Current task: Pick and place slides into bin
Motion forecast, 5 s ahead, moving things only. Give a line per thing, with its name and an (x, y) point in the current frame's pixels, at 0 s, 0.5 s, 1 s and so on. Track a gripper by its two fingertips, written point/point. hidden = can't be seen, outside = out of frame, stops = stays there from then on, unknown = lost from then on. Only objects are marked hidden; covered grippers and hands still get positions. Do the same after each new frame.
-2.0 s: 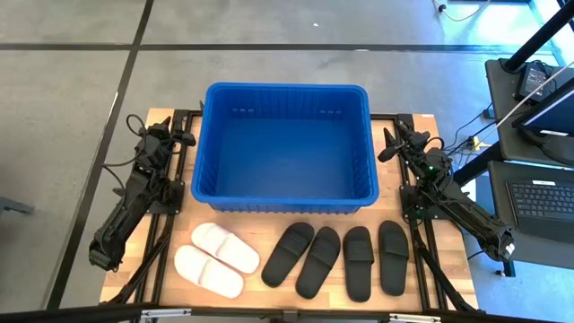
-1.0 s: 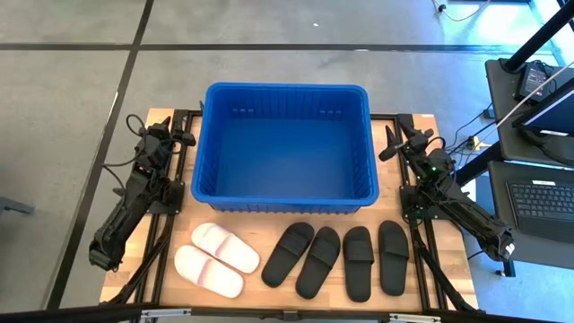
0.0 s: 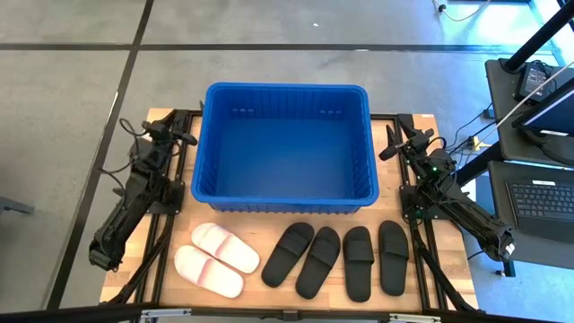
robot's right gripper: (387, 126)/(398, 121) (402, 117)/(412, 113) (406, 114)/(416, 110) (386, 111)/(396, 99) (383, 136)/(387, 122) (389, 191)/(392, 180) (393, 232)/(395, 222) (391, 260)/(392, 249) (389, 265)/(390, 252) (384, 268)/(389, 251) (384, 270)/(389, 253)

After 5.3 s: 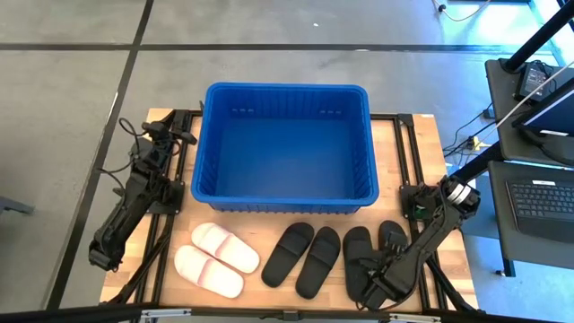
black slide sandal: (393, 257) (392, 257) (390, 259) (400, 264) (409, 269) (387, 231) (355, 141) (334, 115) (330, 129) (334, 136) (337, 137)
robot's right gripper: (388, 267)/(393, 251) (398, 253)/(402, 238) (398, 249)/(399, 245) (398, 257)/(398, 257) (413, 258)/(413, 258) (387, 217)/(387, 217) (366, 115)/(366, 115) (339, 96)/(339, 96) (334, 118)/(334, 118) (337, 125)/(338, 125) (346, 128)/(347, 127)

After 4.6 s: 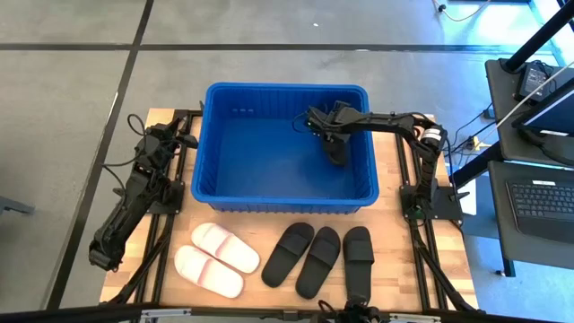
robot's right gripper: (339, 125)/(339, 124) (346, 129)/(346, 129) (346, 127)/(346, 127) (342, 130)/(344, 126) (342, 135)/(346, 125) (341, 139)/(344, 126) (340, 142)/(344, 127) (341, 145)/(346, 127) (339, 146)/(344, 129) (340, 150)/(344, 133) (335, 142)/(341, 124)

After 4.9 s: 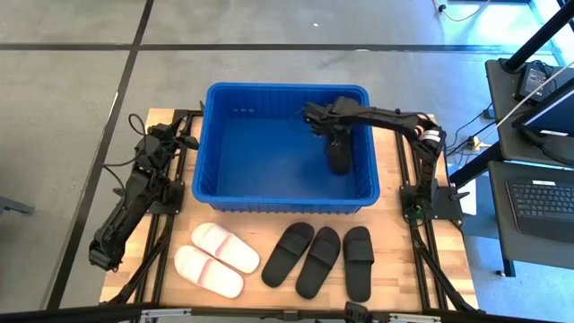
black slide sandal: (358, 264) (358, 264) (358, 264) (358, 264) (358, 264) (358, 263) (357, 261) (357, 254) (359, 244) (352, 203) (324, 144)
robot's right gripper: (337, 144)/(341, 126) (330, 139)/(335, 119) (342, 175)/(345, 152) (362, 234)/(366, 211) (356, 266)/(361, 244) (357, 263)/(363, 242) (358, 254)/(363, 242) (364, 253)/(364, 253) (366, 256)/(366, 256) (352, 190)/(352, 190) (332, 120)/(332, 120)

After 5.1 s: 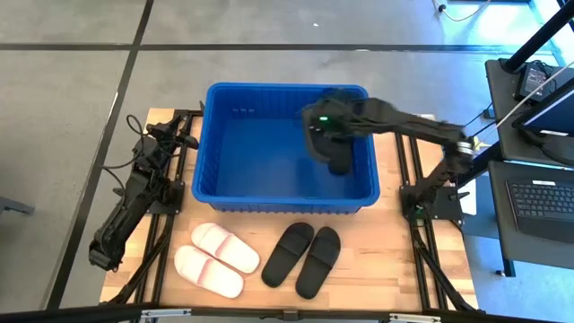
black slide sandal: (318, 134) (316, 135) (313, 137) (313, 140) (315, 142) (316, 145) (315, 148) (314, 149) (314, 149) (314, 147) (314, 144)
robot's right gripper: (324, 120)/(324, 120) (313, 133)/(313, 133) (314, 130)/(314, 130) (316, 127)/(316, 126) (318, 136)/(318, 134) (320, 142)/(319, 131) (317, 147)/(317, 135) (311, 137)/(312, 125) (305, 149)/(305, 137) (313, 159)/(312, 149) (313, 149)/(315, 138)

